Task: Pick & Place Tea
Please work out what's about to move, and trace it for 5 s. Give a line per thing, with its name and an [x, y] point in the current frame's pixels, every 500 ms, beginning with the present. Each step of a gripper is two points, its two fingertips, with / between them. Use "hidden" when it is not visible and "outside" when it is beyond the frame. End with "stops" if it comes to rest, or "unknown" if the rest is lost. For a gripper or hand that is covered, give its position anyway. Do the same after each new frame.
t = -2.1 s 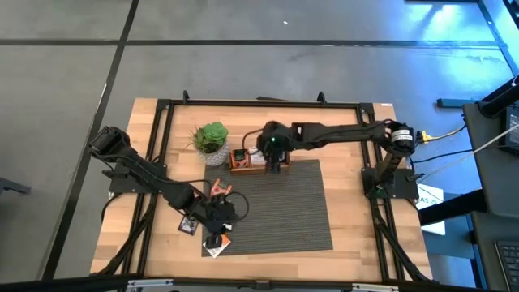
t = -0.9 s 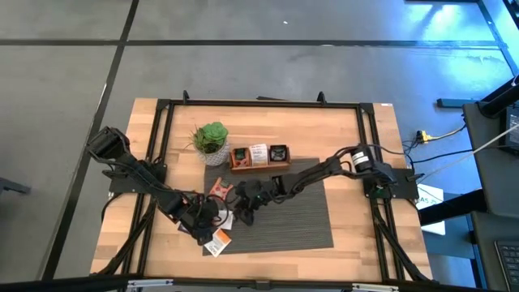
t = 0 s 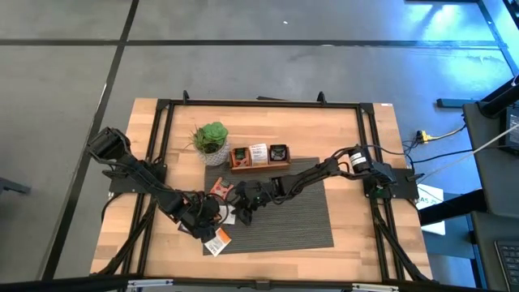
white tea packet: [225, 215] [226, 216] [227, 217] [228, 218] [229, 218] [229, 218] [229, 218] [229, 218] [230, 218] [232, 218] [237, 217]
robot's left gripper: [217, 217]/[219, 222] [220, 219]/[221, 224] [220, 219]/[221, 224] [220, 219]/[221, 225] [221, 220]/[222, 225] [221, 219]/[223, 224] [221, 219]/[223, 224] [221, 218]/[223, 223] [222, 217]/[224, 222] [222, 218]/[223, 223] [239, 223]/[239, 229]
robot's right gripper: [231, 213]/[234, 207] [234, 212]/[235, 209] [236, 218]/[237, 215] [237, 220]/[239, 213] [237, 221]/[239, 214] [238, 219]/[239, 216] [238, 219]/[239, 216] [237, 219]/[239, 215] [238, 218]/[239, 217] [239, 218]/[239, 218] [253, 211]/[253, 211]

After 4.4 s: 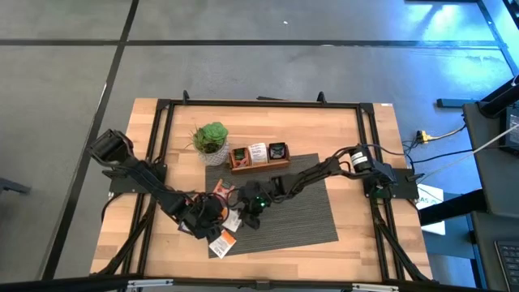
white tea packet: [231, 218] [236, 217] [241, 217] [243, 215] [245, 213] [245, 213] [245, 213] [254, 210] [258, 204] [259, 201] [258, 188]
robot's left gripper: [222, 218]/[224, 222] [234, 224]/[235, 229] [245, 208]/[246, 217] [247, 204]/[248, 215] [246, 208]/[246, 215] [246, 211]/[246, 212] [246, 212]/[246, 212] [255, 209]/[255, 209] [258, 202]/[258, 202] [259, 200]/[259, 200] [248, 208]/[247, 214]
robot's right gripper: [239, 218]/[239, 218] [250, 212]/[250, 212] [258, 215]/[258, 215] [254, 211]/[254, 211] [252, 211]/[252, 211] [251, 211]/[251, 210] [262, 213]/[260, 204] [266, 210]/[264, 200] [268, 209]/[266, 199] [266, 203]/[266, 202] [264, 186]/[264, 186]

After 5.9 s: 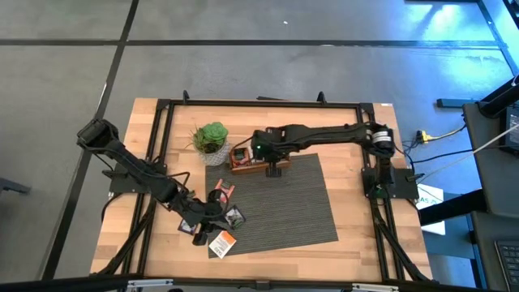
robot's left gripper: [228, 224]/[226, 230] [227, 224]/[226, 230] [227, 224]/[226, 230] [228, 225]/[226, 231] [231, 220]/[230, 226] [229, 217]/[230, 222] [231, 218]/[232, 222] [232, 215]/[233, 220] stops
robot's right gripper: [266, 157]/[266, 156] [268, 152]/[268, 152] [265, 155]/[264, 152] [257, 160]/[258, 153] [246, 208]/[244, 200] [245, 221]/[245, 214] [246, 220]/[249, 215] [246, 222]/[248, 217] stops

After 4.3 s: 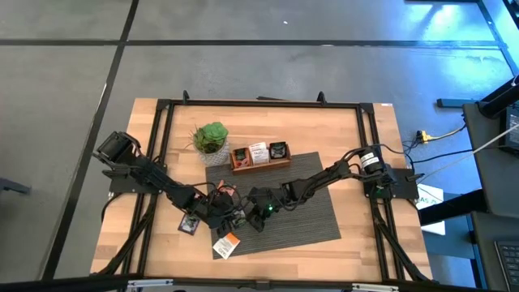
black and green tea packet: [238, 216] [240, 214] [242, 213] [244, 212] [246, 211] stops
robot's left gripper: [233, 213]/[234, 218] [233, 213]/[235, 218] [237, 214]/[237, 220] [243, 207]/[243, 214] [242, 203]/[243, 210] [244, 205]/[244, 211] [244, 206]/[245, 211] [244, 209]/[244, 210] stops
robot's right gripper: [247, 221]/[247, 220] [247, 221]/[247, 220] [253, 209]/[253, 209] [256, 206]/[256, 206] [255, 206]/[255, 206] [256, 208]/[256, 208] [256, 207]/[256, 207] [256, 208]/[256, 207] [257, 210]/[257, 200] [264, 210]/[264, 200] [269, 211]/[269, 202]

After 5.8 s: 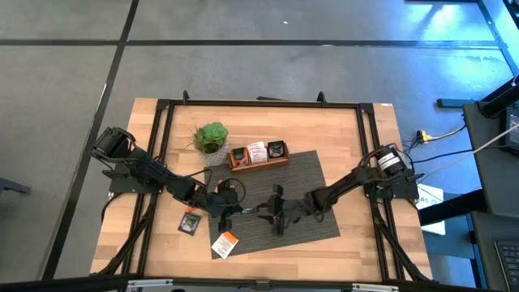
black and green tea packet: [248, 210] [248, 210] [253, 204] [259, 196] hidden hidden hidden hidden hidden hidden hidden
robot's left gripper: [243, 211]/[243, 211] [243, 211]/[243, 211] [243, 211]/[243, 211] [236, 218]/[236, 219] [235, 213]/[235, 213] stops
robot's right gripper: [257, 216]/[258, 207] [257, 213]/[258, 207] [258, 209]/[258, 209] [271, 188]/[271, 188] [281, 157]/[281, 157] [284, 152]/[284, 152] [286, 151]/[286, 150] [285, 143]/[285, 142] [283, 148]/[283, 147] [281, 147]/[281, 141] [269, 158]/[269, 152]

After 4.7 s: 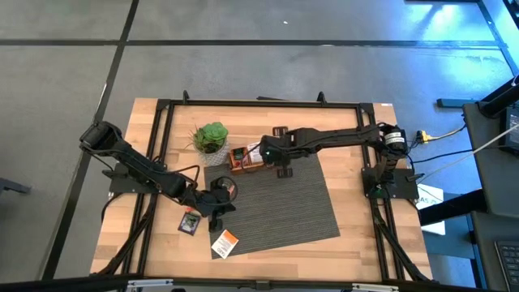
robot's right gripper: [276, 156]/[275, 151] [272, 159]/[273, 153] [279, 151]/[279, 145] [276, 149]/[275, 144] [273, 144]/[272, 140] [275, 149]/[274, 144] [276, 149]/[276, 146] [274, 153]/[274, 152] [273, 156]/[273, 156] [269, 152]/[269, 152] [260, 161]/[260, 160]

